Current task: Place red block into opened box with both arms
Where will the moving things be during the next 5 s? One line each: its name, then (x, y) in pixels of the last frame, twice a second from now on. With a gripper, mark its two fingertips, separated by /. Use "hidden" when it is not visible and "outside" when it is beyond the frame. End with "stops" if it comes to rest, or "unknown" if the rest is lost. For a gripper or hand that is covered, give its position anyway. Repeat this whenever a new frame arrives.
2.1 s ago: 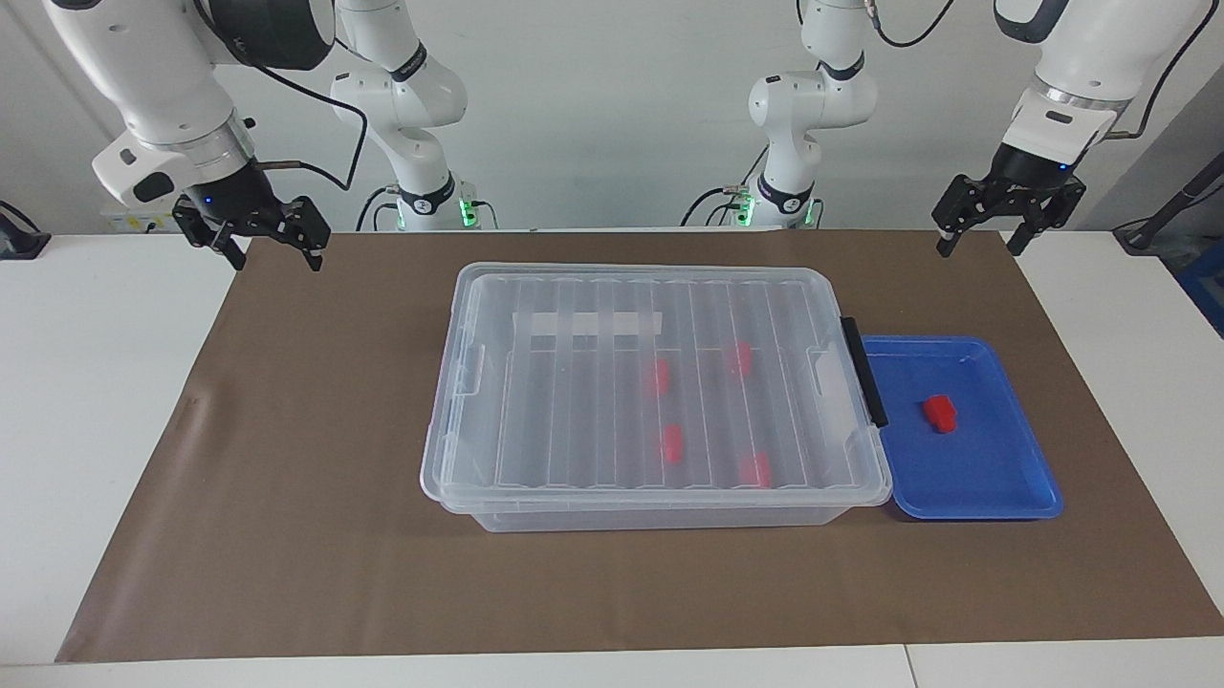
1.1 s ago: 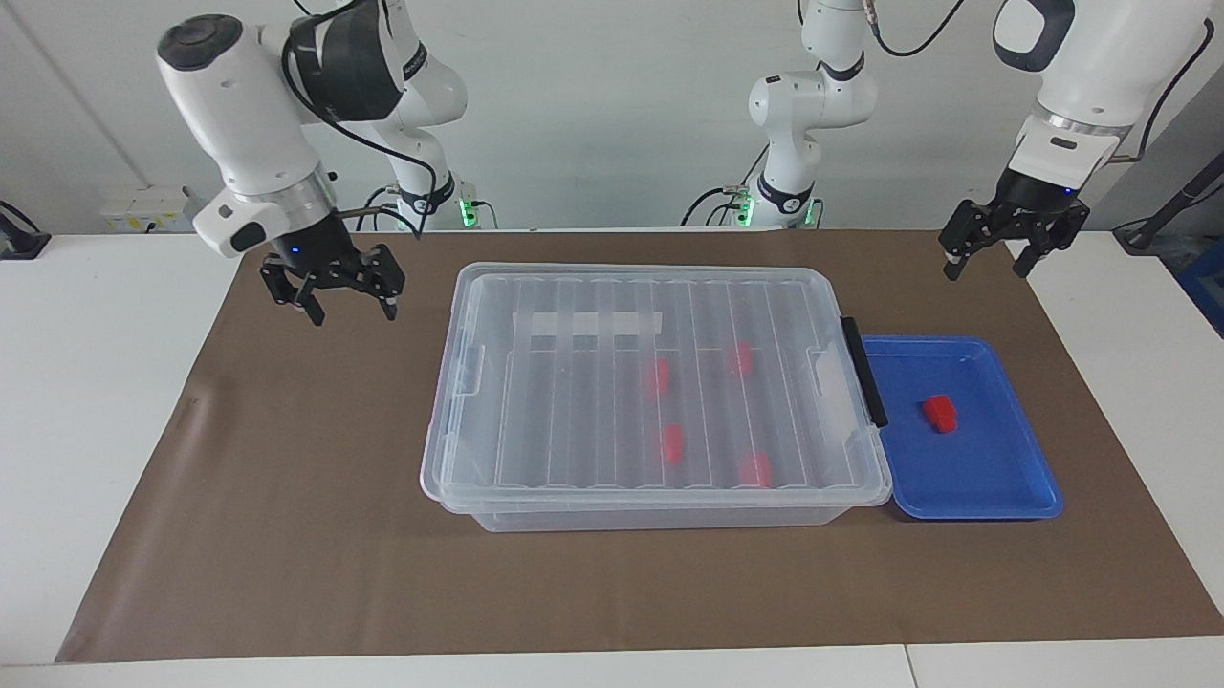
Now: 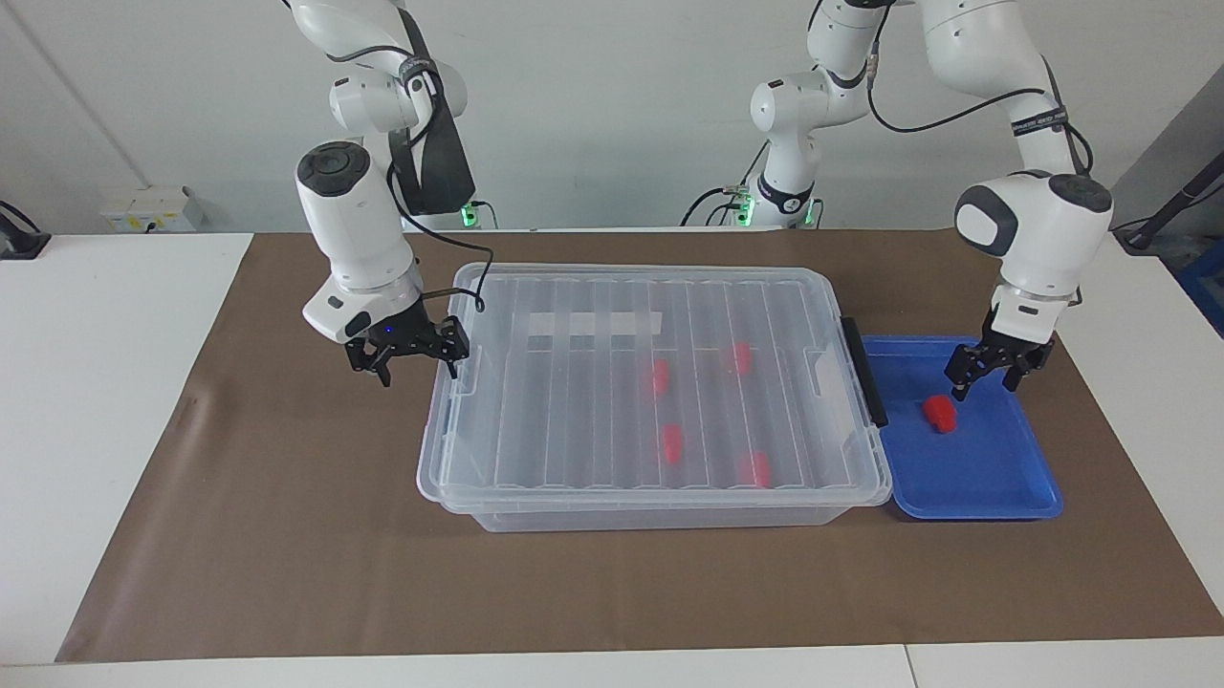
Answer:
clear plastic box lid: (648, 378) (631, 380) (617, 380) (593, 382) (570, 382) (546, 382) (533, 382) (519, 380) (511, 380) stops
red block: (939, 413) (943, 415) (948, 415) (952, 412) (943, 375) (913, 335) (883, 341) (859, 348) (838, 357) (806, 376) (774, 396)
robot's left gripper: (965, 395)/(1012, 385) (932, 416)/(973, 405) (936, 418)/(959, 411) (940, 414)/(955, 408) (961, 341)/(979, 334) (887, 339)/(903, 329) (855, 351)/(871, 342) (844, 352)/(859, 343) (806, 366)/(821, 358) (790, 385)/(805, 378) (761, 400)/(775, 392)
robot's right gripper: (390, 382)/(451, 375) (371, 385)/(435, 379) (348, 386)/(413, 383) (324, 385)/(389, 384) (298, 381)/(365, 383) (280, 380)/(348, 383) (266, 377)/(335, 381) (248, 373)/(318, 379) (243, 371)/(313, 378) (231, 356)/(302, 365) (252, 303)/(321, 310)

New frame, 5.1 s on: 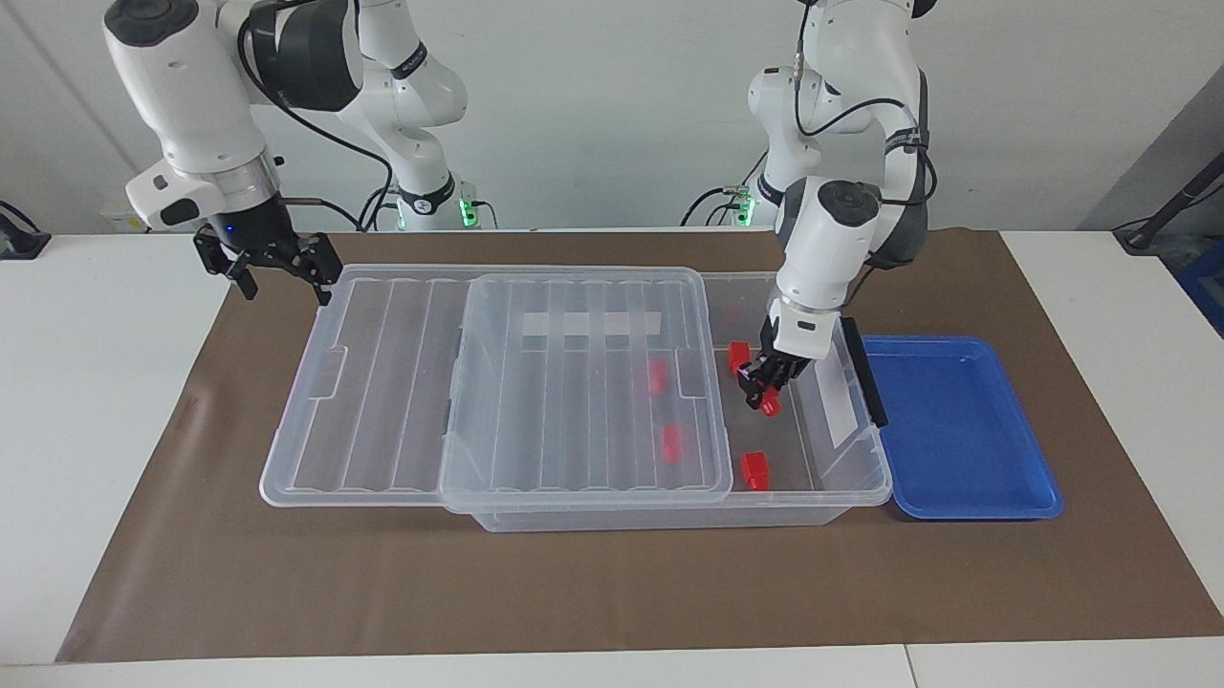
red block: (769, 399) (757, 427) (757, 433) (756, 437) (751, 436) stops
robot's left gripper: (756, 405)/(770, 398) (743, 433)/(758, 426) (745, 437)/(759, 429) (744, 439)/(759, 432) (734, 434)/(772, 416) (738, 429)/(779, 408) (750, 398)/(792, 376) (793, 351)/(837, 325) (900, 306)/(941, 280) (937, 302)/(973, 274) (985, 279)/(1035, 262)
robot's right gripper: (255, 294)/(323, 300) (270, 269)/(337, 272) (273, 269)/(340, 272) (273, 269)/(340, 272) (272, 269)/(340, 272) (272, 269)/(339, 272) (281, 274)/(331, 276) (281, 301)/(282, 301) (255, 376)/(256, 376) (286, 392)/(286, 392) (303, 394)/(304, 394)

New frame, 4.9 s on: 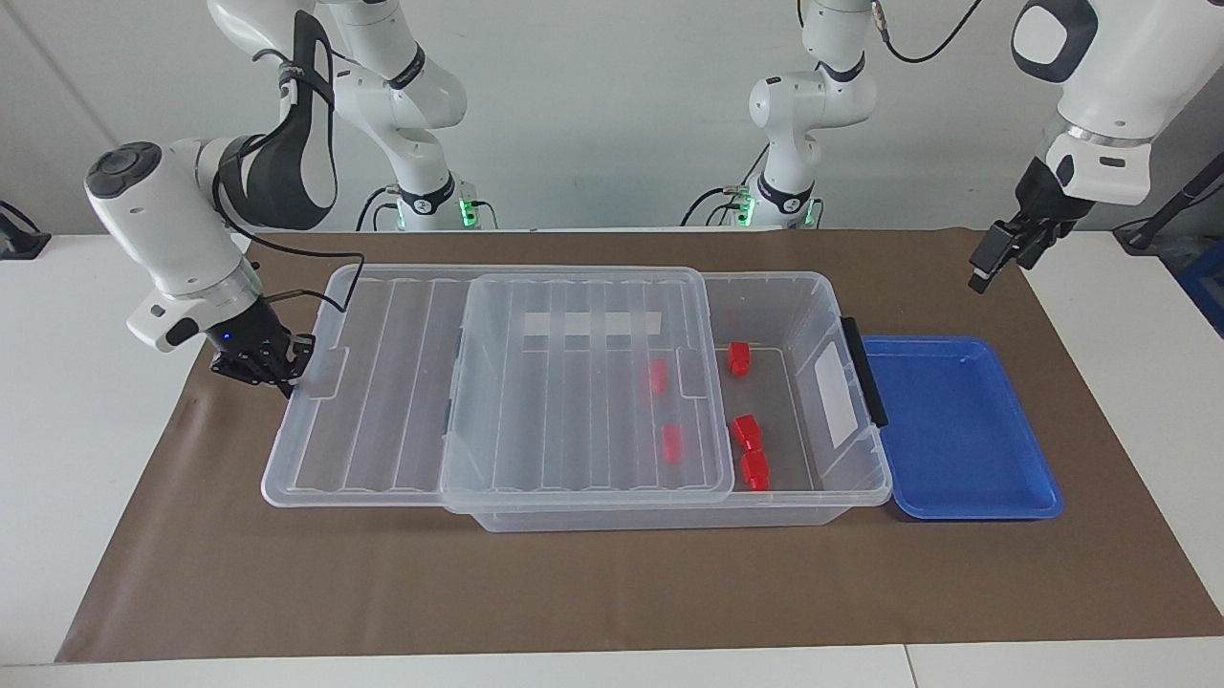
clear plastic box lid: (509, 380) (546, 380) (587, 379) (616, 378) (632, 378) (641, 378) (652, 378) stops
robot's left gripper: (986, 284)/(1033, 264) (961, 269)/(1015, 256) (963, 268)/(1022, 258) (959, 275)/(1019, 267) stops
robot's right gripper: (298, 393)/(298, 393) (331, 394)/(331, 394) (373, 392)/(373, 392) (404, 389)/(405, 388) (418, 387)/(418, 387) (433, 384)/(433, 384) (442, 383)/(443, 383) (407, 387)/(408, 387) (336, 341)/(368, 339) (272, 259)/(343, 262) (274, 260)/(343, 263)

